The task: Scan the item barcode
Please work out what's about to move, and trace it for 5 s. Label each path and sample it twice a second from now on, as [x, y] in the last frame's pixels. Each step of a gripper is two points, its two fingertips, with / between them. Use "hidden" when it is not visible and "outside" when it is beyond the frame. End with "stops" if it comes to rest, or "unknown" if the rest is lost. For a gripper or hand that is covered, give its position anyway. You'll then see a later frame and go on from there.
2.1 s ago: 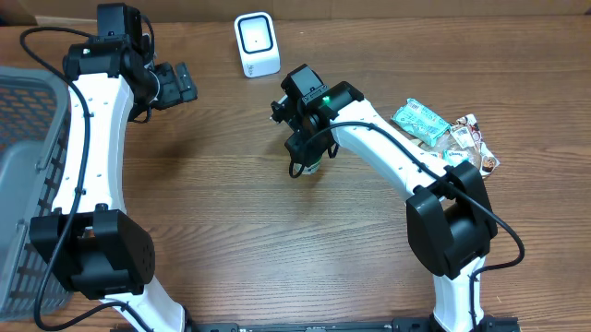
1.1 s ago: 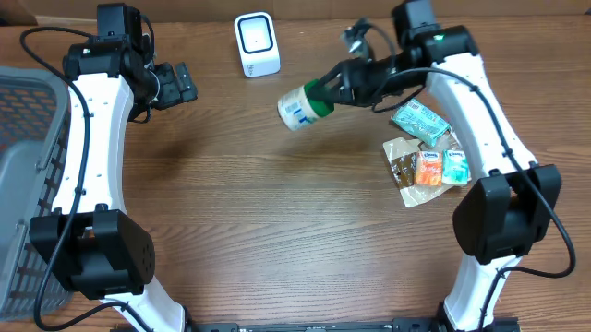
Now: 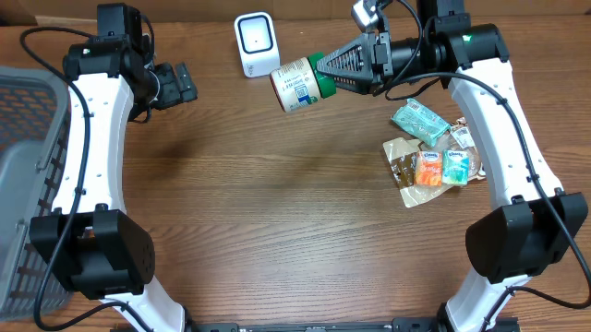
white jar with green lid: [302, 82] [300, 83] [290, 85] [281, 7] [269, 1] [256, 6] [253, 5] [253, 6] [285, 64] [344, 150] [385, 159]
robot's right gripper: [321, 72]/[321, 78] [318, 74]/[320, 79] [292, 80]/[313, 73] [278, 17]/[299, 2] [262, 20]/[276, 1] [257, 27]/[266, 7] [256, 30]/[263, 10] [252, 19]/outside [291, 90]/[312, 76] [349, 148]/[372, 142] [375, 148]/[400, 146]

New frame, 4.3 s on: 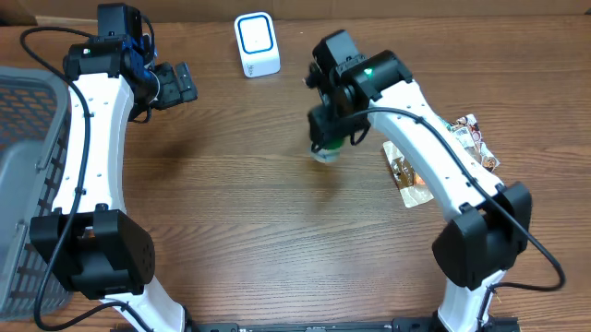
white jar with green lid: [327, 147] [368, 155] [385, 160] stops
robot's right gripper: [323, 139]/[344, 129] [376, 148]/[399, 145] [366, 151]/[410, 150] [389, 99]/[446, 101] [447, 121]/[516, 122] [468, 53]/[538, 61] [466, 126]/[521, 131] [436, 171]/[483, 173] [419, 185]/[463, 186] stops

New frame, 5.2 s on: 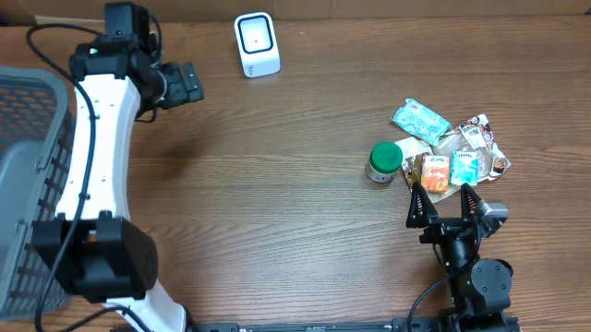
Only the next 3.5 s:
robot's left gripper: [153, 105]/[198, 90] [125, 81]/[185, 75] [136, 155]/[196, 161] [153, 183]/[206, 188] [158, 191]/[209, 196] stops

